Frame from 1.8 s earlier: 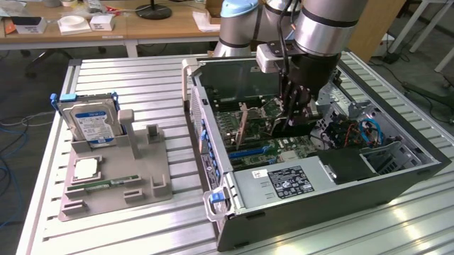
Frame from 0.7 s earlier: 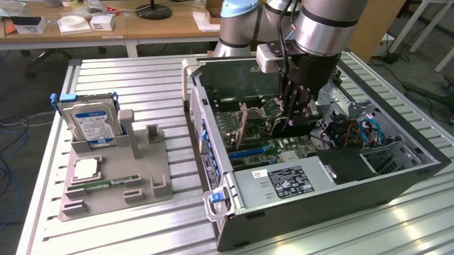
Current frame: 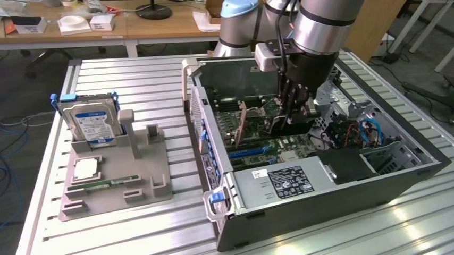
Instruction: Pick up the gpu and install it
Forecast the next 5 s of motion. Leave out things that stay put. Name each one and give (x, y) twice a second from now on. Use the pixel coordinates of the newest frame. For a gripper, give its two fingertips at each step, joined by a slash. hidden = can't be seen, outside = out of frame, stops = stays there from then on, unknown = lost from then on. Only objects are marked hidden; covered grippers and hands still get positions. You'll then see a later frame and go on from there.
graphics card: (275, 124) (273, 123) (271, 122) (269, 121) (267, 121) (265, 121) (263, 122) (261, 122) (259, 123) stops
robot gripper: (290, 123)/(289, 118) (288, 122)/(287, 117) (287, 121)/(285, 116) (285, 120)/(283, 115) (283, 120)/(281, 115) (281, 120)/(279, 115) (278, 121)/(277, 116) (276, 121)/(274, 116) (273, 122)/(272, 117) (272, 123)/(270, 118) (270, 124)/(269, 119)

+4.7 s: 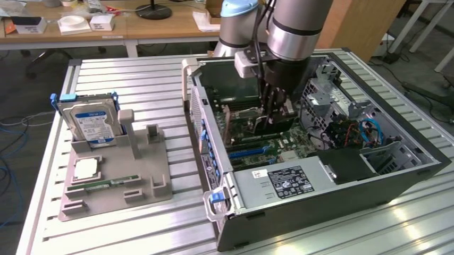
graphics card: (257, 124) (256, 125) (254, 127) (253, 128) (253, 129) (252, 130) (252, 131) (253, 132) stops
robot gripper: (271, 123)/(270, 118) (269, 125)/(268, 120) (268, 126)/(267, 121) (267, 128)/(265, 123) (266, 129)/(264, 124) (265, 129)/(263, 124) (265, 131)/(263, 126) (265, 132)/(264, 127) stops

